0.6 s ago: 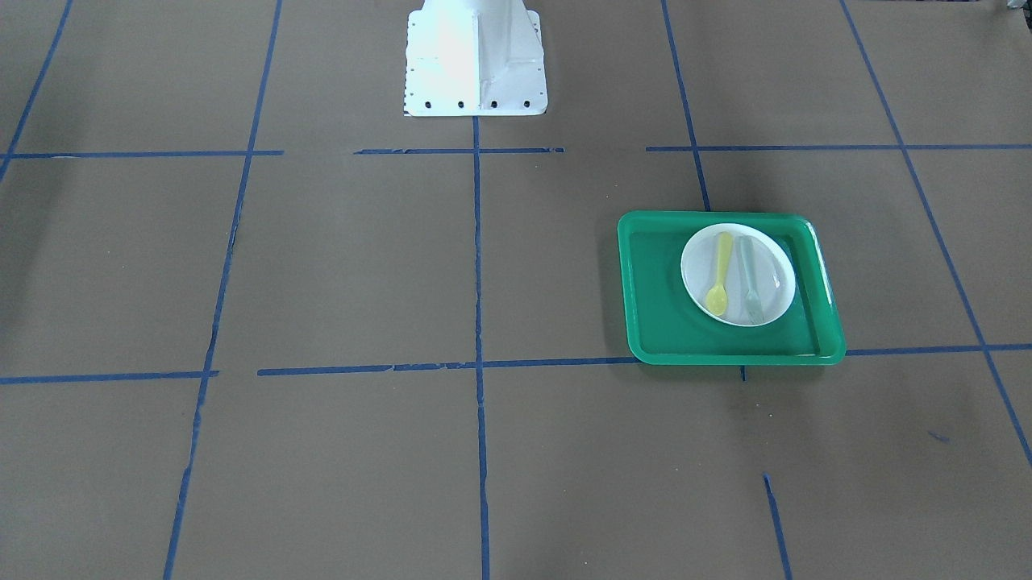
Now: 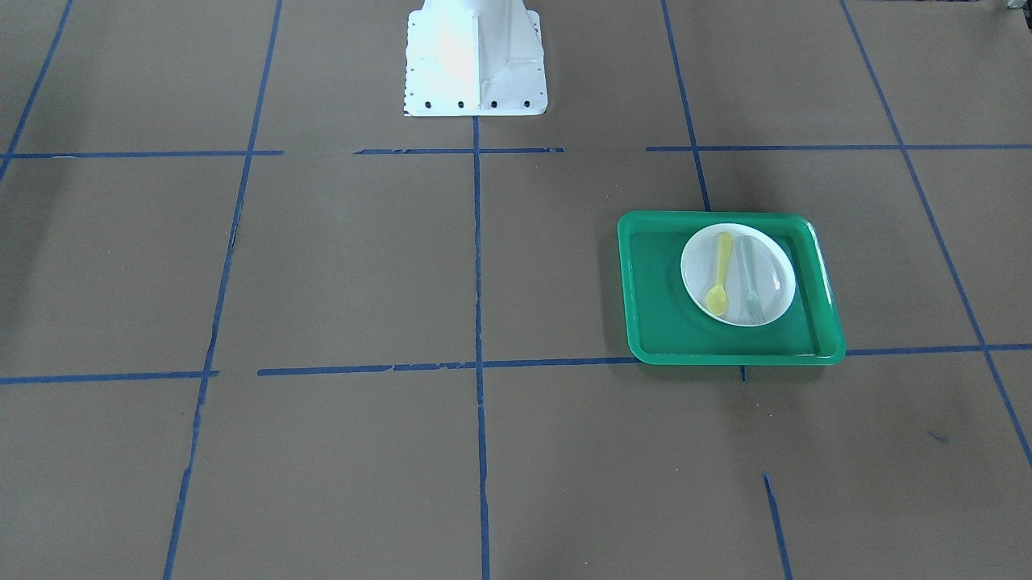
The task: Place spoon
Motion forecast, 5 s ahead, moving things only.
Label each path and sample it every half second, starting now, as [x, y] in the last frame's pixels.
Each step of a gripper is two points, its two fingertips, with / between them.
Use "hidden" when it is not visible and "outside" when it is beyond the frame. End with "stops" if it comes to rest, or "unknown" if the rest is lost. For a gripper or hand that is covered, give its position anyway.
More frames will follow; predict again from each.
yellow plastic spoon: [719, 275] [719, 275] [719, 275] [719, 275] [719, 275] [719, 275] [718, 274] [717, 272] [710, 270] [692, 273] [666, 277]
robot's left gripper: outside outside/[1018, 263] [899, 290]/[843, 269] [781, 285]/[733, 263] [748, 288]/[703, 267] [735, 295]/[692, 274] [729, 293]/[698, 278] [719, 288]/[711, 284] [710, 281]/[702, 277] [681, 278]/[673, 277] [660, 286]/[652, 285]

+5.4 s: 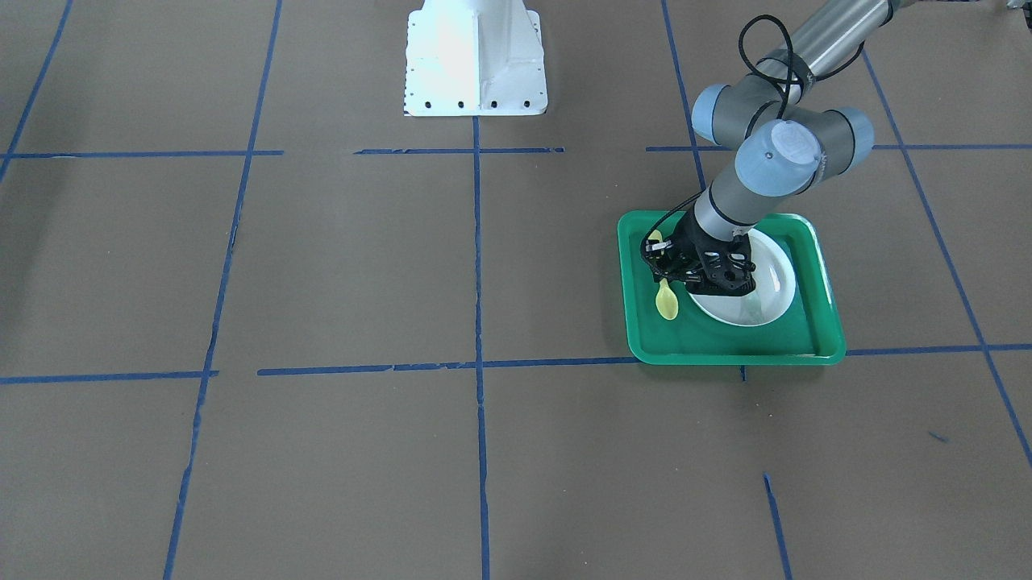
robot's left gripper: [660, 288]/[652, 287] [672, 294]/[650, 292] [762, 312]/[717, 308] [982, 299]/[929, 293] outside outside outside outside outside stops

